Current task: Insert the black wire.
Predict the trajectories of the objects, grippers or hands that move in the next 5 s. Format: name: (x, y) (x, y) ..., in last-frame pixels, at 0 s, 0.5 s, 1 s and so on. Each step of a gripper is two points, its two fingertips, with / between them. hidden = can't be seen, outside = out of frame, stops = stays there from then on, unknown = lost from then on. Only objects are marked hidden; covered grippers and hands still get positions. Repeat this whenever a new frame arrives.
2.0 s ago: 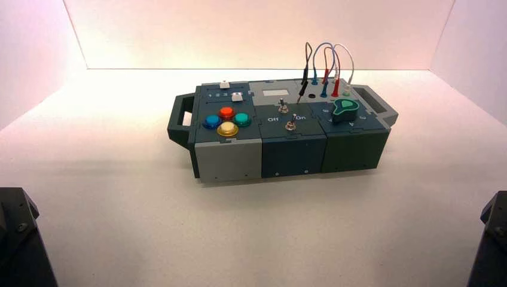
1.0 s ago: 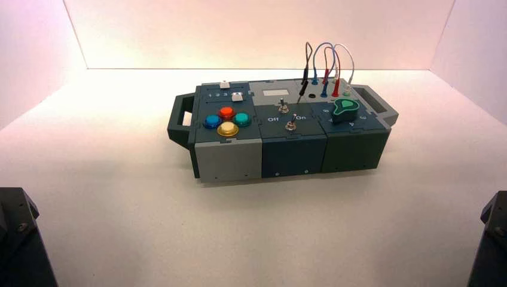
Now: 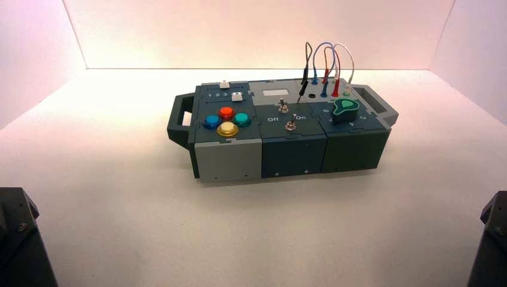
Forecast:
robot's right gripper: outside (383, 7)/(426, 20) (352, 20)/(393, 32) (335, 40)/(375, 51) (315, 52)/(354, 62) (304, 59)/(342, 68) (301, 65)/(338, 74) (296, 72)/(333, 79) (296, 78)/(324, 83) (309, 84)/(309, 84) (309, 78)/(309, 78)

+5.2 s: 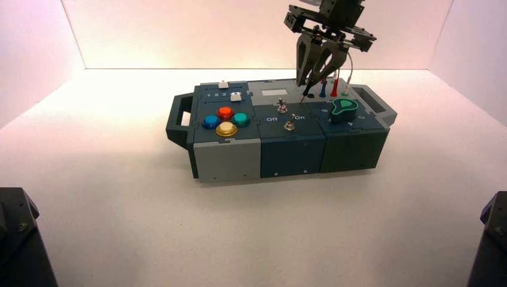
black wire plug: (307, 90) (307, 90) (307, 89) (307, 87) (307, 81) (312, 79) (316, 76) (317, 77) (316, 80) (316, 83) (314, 85)
robot's right gripper: (297, 77)/(321, 81) (297, 80)/(322, 84) (301, 86)/(323, 90) (311, 83)/(313, 83) (313, 71)/(315, 71) (328, 62)/(330, 62) (324, 63)/(326, 63) (325, 69)/(327, 68) (322, 74)/(324, 73) (320, 76)/(322, 75) (318, 78)/(320, 77)

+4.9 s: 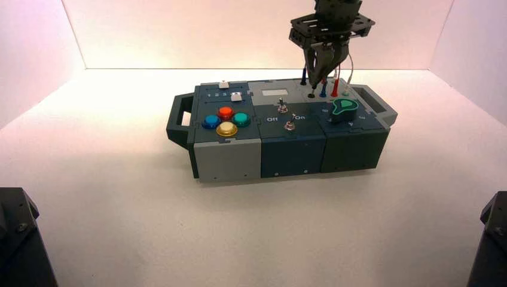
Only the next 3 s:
robot's right gripper: (319, 77)/(321, 76) (317, 81)/(319, 80) (315, 87)/(317, 87) (309, 93)/(326, 87) (316, 84)/(334, 78) (327, 63)/(347, 57) (343, 51)/(362, 45)

